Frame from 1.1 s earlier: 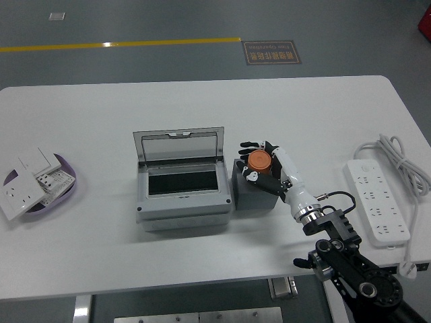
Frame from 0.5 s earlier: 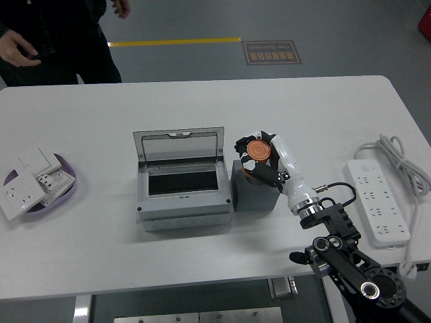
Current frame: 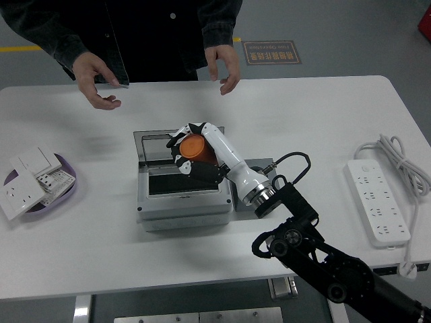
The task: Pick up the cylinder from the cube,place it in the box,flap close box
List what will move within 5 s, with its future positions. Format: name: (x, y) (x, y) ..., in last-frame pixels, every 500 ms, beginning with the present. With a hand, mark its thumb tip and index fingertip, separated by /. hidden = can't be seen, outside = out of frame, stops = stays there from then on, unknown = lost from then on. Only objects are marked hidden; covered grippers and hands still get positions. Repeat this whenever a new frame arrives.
orange cylinder: (200, 152) (188, 164) (194, 176) (195, 186) stops
transparent hinged box lid: (179, 145) (179, 145) (180, 145) (182, 145) (182, 145) (182, 148) (182, 156) (184, 170) (186, 180) stops
white and black robot hand: (177, 159)/(168, 145) (168, 174)/(160, 159) (174, 183)/(167, 168) (165, 176)/(159, 154) (157, 145)/(152, 131) (178, 136)/(173, 124) (178, 162)/(170, 149) (176, 176)/(169, 164) (176, 186)/(170, 173) (201, 127)/(194, 114) (269, 127)/(265, 102)
human hand on the left: (118, 84)/(114, 108) (153, 131)/(137, 164) (156, 131)/(137, 163) (158, 131)/(140, 163) (159, 129)/(140, 163) (161, 131)/(140, 163) (162, 133)/(139, 166) (155, 123)/(138, 155) (145, 99)/(135, 132) (25, 70)/(26, 83) outside
human hand on the right: (214, 79)/(222, 94) (207, 128)/(226, 157) (209, 127)/(226, 155) (211, 128)/(228, 155) (211, 128)/(229, 155) (210, 128)/(229, 157) (210, 129)/(231, 154) (212, 128)/(234, 148) (213, 112)/(234, 131) outside outside

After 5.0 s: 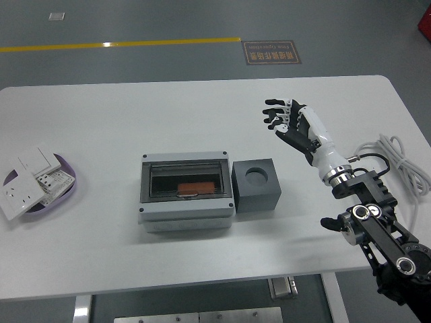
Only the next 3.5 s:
white and black robot hand: (269, 127)/(265, 102) (287, 128)/(290, 104) (295, 120)/(299, 102) (300, 114)/(305, 101) (301, 115)/(306, 102) (303, 115)/(307, 102) (305, 113)/(309, 100) (306, 113)/(310, 100)

